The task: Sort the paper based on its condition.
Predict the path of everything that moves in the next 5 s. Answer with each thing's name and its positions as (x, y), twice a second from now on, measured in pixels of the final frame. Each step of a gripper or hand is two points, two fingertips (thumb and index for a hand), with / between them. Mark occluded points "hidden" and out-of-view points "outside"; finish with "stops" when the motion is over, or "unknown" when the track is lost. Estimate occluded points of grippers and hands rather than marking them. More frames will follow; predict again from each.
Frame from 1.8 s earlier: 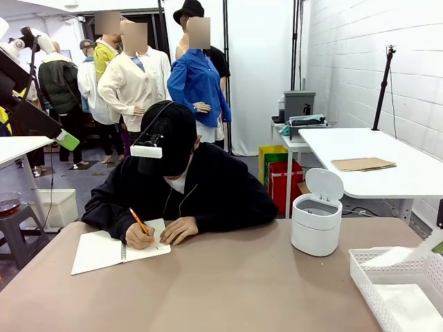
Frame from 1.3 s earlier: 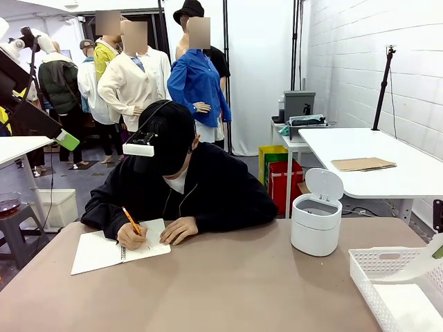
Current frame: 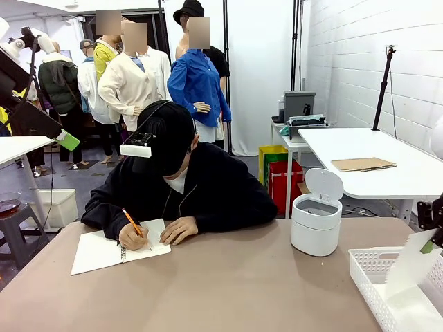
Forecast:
white notebook sheet: (414, 264) (409, 254) (407, 253) (411, 264) (412, 281) (412, 299) (413, 306) stops
hand on the left: (144, 237)/(147, 241) (143, 237)/(146, 242) (143, 237)/(145, 242) (143, 237)/(145, 242) (142, 237)/(143, 242) (140, 237)/(142, 242) (141, 236)/(143, 240) (151, 234)/(154, 238) (153, 234)/(155, 238) (151, 234)/(154, 239) (148, 235)/(150, 239)
robot's right gripper: (425, 252)/(425, 252) (424, 241)/(423, 240) (419, 242)/(419, 241) (426, 251)/(414, 238) outside/(429, 234) outside/(432, 212) outside/(436, 212) outside/(436, 212) outside/(435, 211) outside/(418, 193) (410, 157)/(360, 144)

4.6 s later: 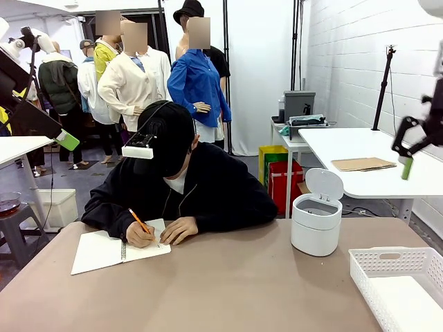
white notebook sheet: (145, 241) (145, 241) (145, 241) (145, 241) (145, 241) (149, 242) (153, 243) stops
spiral notebook: (122, 246) (122, 246) (122, 246) (122, 246) (123, 246) (127, 246) (132, 245) stops
orange pencil: (143, 227) (140, 228) (139, 227) (129, 227) (110, 241) (113, 244) (115, 246) stops
hand on the left: (151, 234)/(154, 239) (147, 235)/(150, 239) (146, 234)/(149, 239) (138, 233)/(140, 238) (120, 239)/(120, 247) (123, 240)/(122, 250) (127, 241)/(124, 253) (130, 242)/(125, 255) stops
hand on the right: (161, 235)/(160, 242) (161, 235)/(160, 242) (161, 235)/(160, 242) (162, 235)/(160, 242) (161, 235)/(160, 243) (153, 237)/(152, 247) (146, 239)/(143, 251) (143, 239)/(140, 251) (147, 238)/(143, 247) stops
robot's right gripper: outside/(412, 184) (395, 156)/(348, 141) (377, 167)/(335, 156) (354, 162)/(320, 162) (327, 147)/(305, 161) stops

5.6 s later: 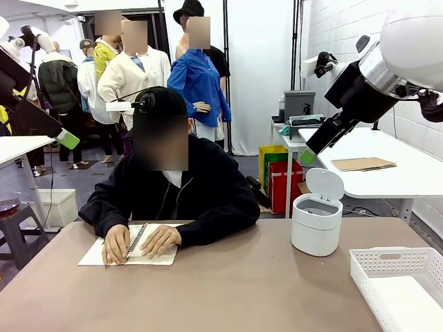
white notebook sheet: (156, 242) (156, 243) (156, 243) (156, 242) (155, 238) (152, 229) (151, 223) (152, 221) (152, 220) (168, 223) (167, 225)
hand on the right: (145, 241)/(141, 249) (137, 246)/(131, 254) (135, 248)/(131, 256) (142, 246)/(138, 254) (155, 239)/(150, 246) (159, 234)/(158, 239) (163, 231)/(164, 234) (166, 230)/(168, 232) (170, 228)/(173, 230) (186, 221)/(179, 228) (185, 223)/(176, 230)

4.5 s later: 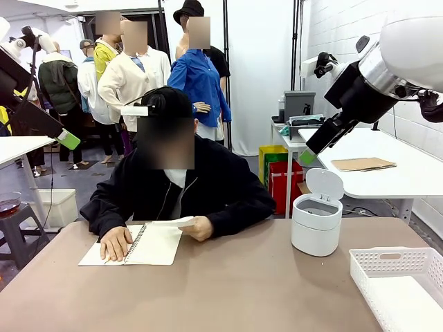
white notebook sheet: (168, 223) (167, 225) (165, 223) (154, 209) (198, 201) (219, 202) (240, 204) (257, 205) stops
hand on the left: (132, 242)/(127, 255) (132, 242)/(127, 254) (129, 221)/(127, 237) (145, 205)/(156, 213) (141, 214)/(151, 223) (135, 217)/(145, 225) (130, 219)/(139, 227) (125, 221)/(134, 229) stops
hand on the right: (186, 221)/(179, 228) (185, 223)/(176, 230) (185, 222)/(176, 228) (183, 199)/(167, 221) (215, 207)/(199, 214) (226, 208)/(211, 215) (237, 208)/(224, 216) (246, 209)/(234, 216) stops
robot's right gripper: (326, 146)/(304, 160) (326, 146)/(304, 160) (326, 146)/(304, 160) (326, 146)/(304, 160) (325, 146)/(304, 161) (312, 146)/(295, 167) (286, 157)/(279, 187) (276, 178)/(280, 211) (269, 188)/(276, 221) (263, 191)/(269, 223) (263, 191)/(267, 224)

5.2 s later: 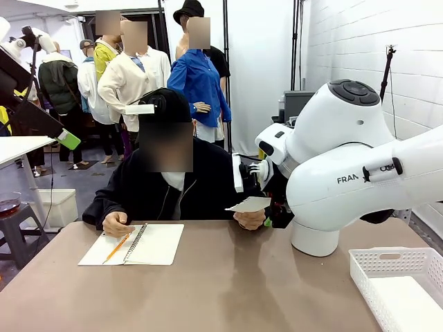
white notebook sheet: (257, 204) (258, 203) (259, 202) (264, 195) (280, 182) (310, 183) (357, 212) (397, 218) (400, 216) (396, 217) (392, 225)
spiral notebook: (134, 245) (134, 245) (134, 245) (134, 245) (134, 245) (134, 245) (129, 246) (127, 248) (125, 244) (125, 244) (121, 245)
orange pencil: (117, 248) (117, 248) (117, 248) (117, 248) (117, 248) (117, 248) (116, 205) (147, 223) (139, 230) (140, 199) (141, 217)
hand on the left: (125, 221)/(134, 229) (125, 221)/(134, 229) (125, 221)/(134, 229) (125, 221)/(134, 229) (124, 226)/(130, 234) (118, 250)/(109, 257) (129, 209)/(116, 214) (152, 223)/(157, 235) (144, 231)/(149, 239) (147, 202)/(152, 209) (148, 219)/(153, 226)
hand on the right: (246, 209)/(234, 216) (246, 209)/(234, 216) (245, 209)/(234, 216) (244, 209)/(234, 216) (232, 214)/(224, 221) (178, 237)/(173, 247) (170, 230)/(166, 240) (161, 223)/(158, 230) (159, 225)/(154, 230) (159, 225)/(155, 231) (159, 229)/(156, 237)
robot's right gripper: (263, 192)/(267, 224) (262, 200)/(264, 217) (262, 209)/(262, 209) (261, 206)/(261, 206) (280, 167)/(280, 167) (308, 176)/(308, 176) (353, 205)/(353, 205) (397, 206)/(397, 206) (400, 206)/(400, 206) (396, 206)/(397, 206) (392, 214)/(392, 214)

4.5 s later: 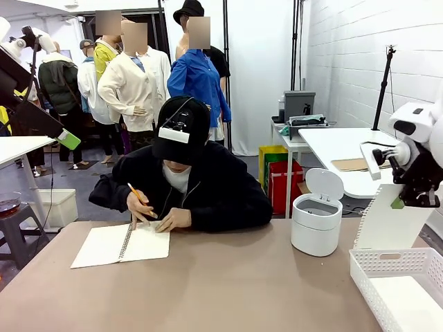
white notebook sheet: (396, 217) (392, 225) (397, 229) (401, 233) (402, 234) (401, 238) (406, 274) (410, 303) stops
orange pencil: (140, 199) (141, 217) (144, 225) (146, 226) (147, 227) (145, 227) (141, 226) stops
hand on the left: (147, 202)/(152, 209) (148, 219)/(153, 226) (152, 228)/(155, 235) (155, 231)/(157, 236) (155, 232)/(159, 237) (154, 232)/(156, 237) (149, 231)/(152, 236) stops
robot's right gripper: (396, 206)/(397, 206) (392, 214)/(392, 214) (397, 218)/(398, 218) (404, 221)/(404, 222) (402, 223)/(403, 224) (403, 223)/(404, 225) (400, 210)/(415, 228) (394, 168)/(422, 198) (375, 167)/(393, 195) stops

